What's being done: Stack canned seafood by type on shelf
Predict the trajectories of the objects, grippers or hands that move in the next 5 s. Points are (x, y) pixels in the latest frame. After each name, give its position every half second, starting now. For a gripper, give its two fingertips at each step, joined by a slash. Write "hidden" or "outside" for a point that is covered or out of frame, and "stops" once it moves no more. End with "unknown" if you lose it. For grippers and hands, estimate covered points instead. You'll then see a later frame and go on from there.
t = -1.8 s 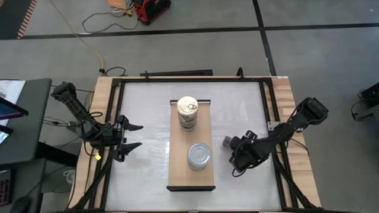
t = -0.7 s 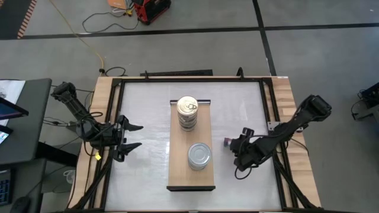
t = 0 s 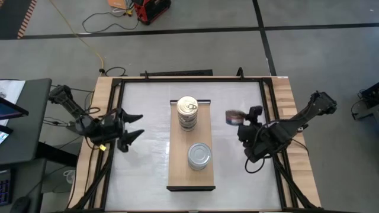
flat gold-lidded seafood can: (235, 118) (225, 108) (217, 107) (204, 112) (194, 106) (192, 107) (192, 105) (192, 103) (192, 102) (191, 103) (189, 103)
robot's left gripper: (142, 117)/(144, 130) (148, 114)/(149, 129) (154, 104)/(156, 119) (161, 106)/(161, 121) (162, 106)/(163, 121) (166, 100)/(167, 114) (171, 100)/(171, 114) (180, 94)/(183, 110) (185, 88)/(189, 102) (183, 90)/(187, 104) (182, 92)/(185, 105)
robot's right gripper: (239, 124)/(240, 116) (230, 110)/(232, 104) (224, 110)/(225, 104) (211, 116)/(211, 110) (201, 107)/(200, 102) (200, 106)/(199, 100) (200, 104)/(199, 97) (199, 105)/(198, 97) (198, 106)/(197, 98) (197, 104)/(196, 97) (200, 103)/(199, 95)

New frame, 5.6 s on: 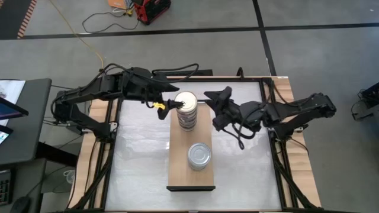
robot's left gripper: (180, 92)/(183, 104) (182, 91)/(183, 107) (176, 101)/(175, 119) (158, 109)/(157, 125) (155, 120)/(153, 134) (153, 124)/(150, 137) (148, 126)/(145, 138) (147, 133)/(142, 145) (147, 140)/(140, 151) (150, 128)/(148, 140) (150, 128)/(148, 140)
robot's right gripper: (205, 100)/(204, 93) (215, 102)/(217, 91) (231, 107)/(235, 93) (243, 116)/(247, 104) (247, 122)/(250, 111) (249, 124)/(253, 114) (251, 130)/(253, 120) (249, 127)/(251, 119) (247, 129)/(249, 122) stops

